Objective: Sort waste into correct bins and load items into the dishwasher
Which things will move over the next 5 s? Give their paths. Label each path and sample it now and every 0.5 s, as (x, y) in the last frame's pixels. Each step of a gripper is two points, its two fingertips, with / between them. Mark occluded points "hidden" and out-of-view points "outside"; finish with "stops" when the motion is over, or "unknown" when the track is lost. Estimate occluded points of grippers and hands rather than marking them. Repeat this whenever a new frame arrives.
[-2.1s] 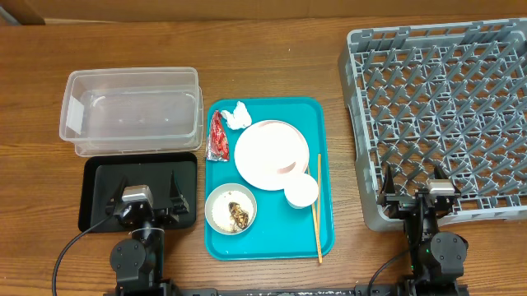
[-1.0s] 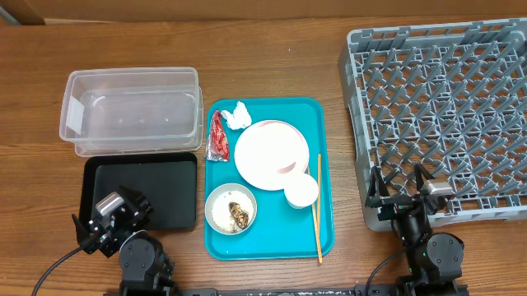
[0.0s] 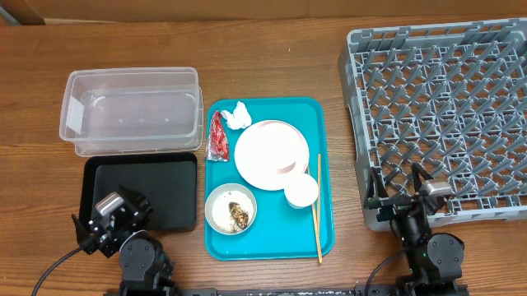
white cup: (301, 191) (301, 191) (301, 191) (301, 191) (301, 191) (301, 191) (301, 191) (301, 191) (301, 191) (300, 188) (293, 173)
robot's left gripper: (75, 216)/(116, 186) (75, 216)/(116, 186) (82, 206)/(126, 180) (163, 164)/(203, 172) (171, 158)/(211, 170) (201, 144)/(235, 149) (214, 158)/(242, 162) (239, 178)/(261, 184) (270, 174)/(292, 181) (287, 187)/(288, 187) (273, 164)/(273, 164)
robot's right gripper: (372, 169)/(414, 164) (361, 174)/(400, 164) (356, 179)/(392, 164) (360, 179)/(398, 165) (361, 152)/(401, 143) (342, 165)/(374, 160) (323, 176)/(356, 174) (332, 157)/(373, 165) (372, 138)/(414, 158) (370, 141)/(412, 161) (365, 144)/(407, 163)

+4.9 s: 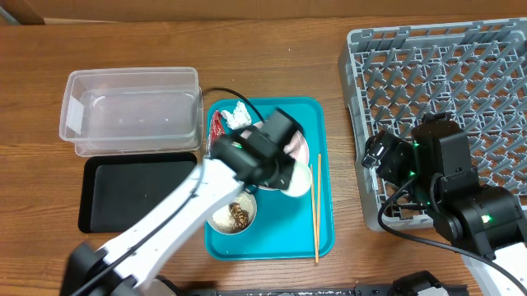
white cup: (296, 179) (283, 145) (296, 150) (301, 152) (346, 149) (391, 146) (408, 155) (406, 173) (400, 173) (394, 173) (389, 173)
robot's left gripper: (277, 172)/(277, 172) (263, 141)/(263, 141) (278, 141)/(278, 141) (279, 139)/(279, 139) (275, 129)/(281, 141) (228, 125)/(244, 121) (233, 131)/(245, 126) (238, 135)/(249, 132) (243, 140)/(258, 140) (227, 138)/(258, 139) (199, 148)/(237, 147)
robot's right gripper: (368, 143)/(409, 163) (316, 151)/(351, 143) (298, 171)/(316, 145) (294, 175)/(303, 154) (293, 175)/(302, 156) (370, 150)/(392, 153) (413, 168)/(437, 184) (399, 169)/(425, 185) (386, 144)/(422, 162) (337, 144)/(369, 150) (313, 145)/(338, 148)

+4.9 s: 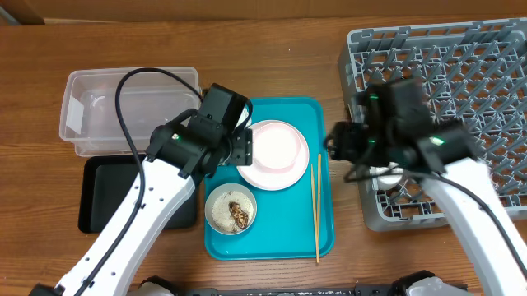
small pink bowl: (275, 147) (275, 147) (275, 148) (276, 148) (293, 134) (338, 102) (386, 95) (433, 88) (470, 83) (464, 87) (459, 91)
robot's left gripper: (210, 146)/(244, 146) (153, 152)/(207, 143) (155, 153)/(209, 145) (163, 150)/(215, 144) (116, 194)/(169, 170) (93, 209)/(143, 173) (101, 210)/(150, 175) stops
robot's right gripper: (323, 144)/(348, 148) (304, 145)/(322, 145) (295, 144)/(310, 143) (296, 151)/(301, 151) (311, 140)/(311, 140) (397, 101)/(397, 101) (496, 84)/(496, 84) (486, 90)/(486, 91) (488, 96)/(489, 96) (489, 101)/(489, 101) (475, 101)/(476, 101)

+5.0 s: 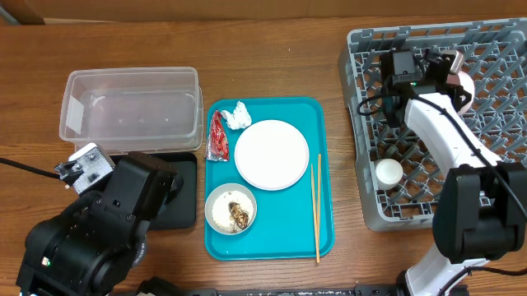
small pink bowl: (459, 91) (451, 94) (444, 97) (427, 108) (421, 111) (421, 111) (421, 111) (421, 111) hidden (421, 111) hidden
pale pink plate: (272, 155) (272, 155) (272, 155) (272, 155) (272, 155) (273, 151) (274, 146) (275, 141) (330, 81) (418, 36) (423, 49)
robot's right gripper: (475, 101)/(476, 101) (483, 103)/(483, 103) (459, 103)/(466, 104) (406, 99)/(428, 99) (315, 137)/(338, 132) (303, 140)/(323, 138) (305, 153)/(312, 151) (313, 142)/(313, 142) (376, 79)/(376, 79) (471, 54)/(471, 54) (451, 70)/(451, 70)

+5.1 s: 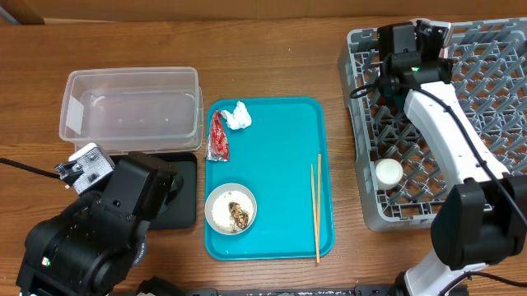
pale pink plate: (420, 54) (400, 60) stops
wooden chopstick: (315, 214) (315, 214) (315, 214) (315, 214) (315, 214) (317, 209) (325, 173) (371, 90) hidden hidden hidden
robot's right gripper: (447, 72)/(448, 72) (405, 74)/(430, 75) (333, 130)/(352, 129) (319, 209)/(333, 208) (314, 219)/(326, 218) (323, 225)/(323, 225) (325, 182)/(325, 182) (371, 104)/(371, 104) (381, 94)/(381, 94) (362, 121)/(389, 118) (311, 172)/(328, 169)

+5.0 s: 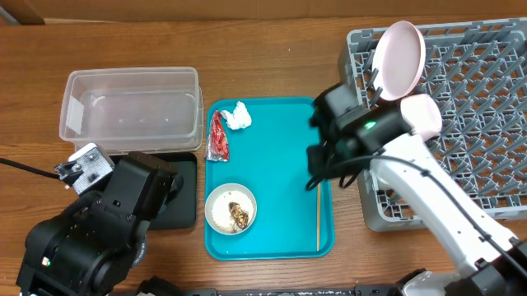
wooden chopstick: (319, 202) (319, 202) (319, 202) (317, 202) (326, 123) (355, 105) (365, 112) hidden hidden hidden hidden
robot's right gripper: (311, 172)/(328, 169) (315, 203)/(330, 202) (316, 206)/(327, 205) (321, 208)/(322, 208) (330, 132)/(330, 132) (378, 93)/(378, 93) (368, 102)/(399, 98) (355, 119)/(404, 108) (377, 141)/(432, 128) (375, 158)/(426, 144) (376, 163)/(425, 152)

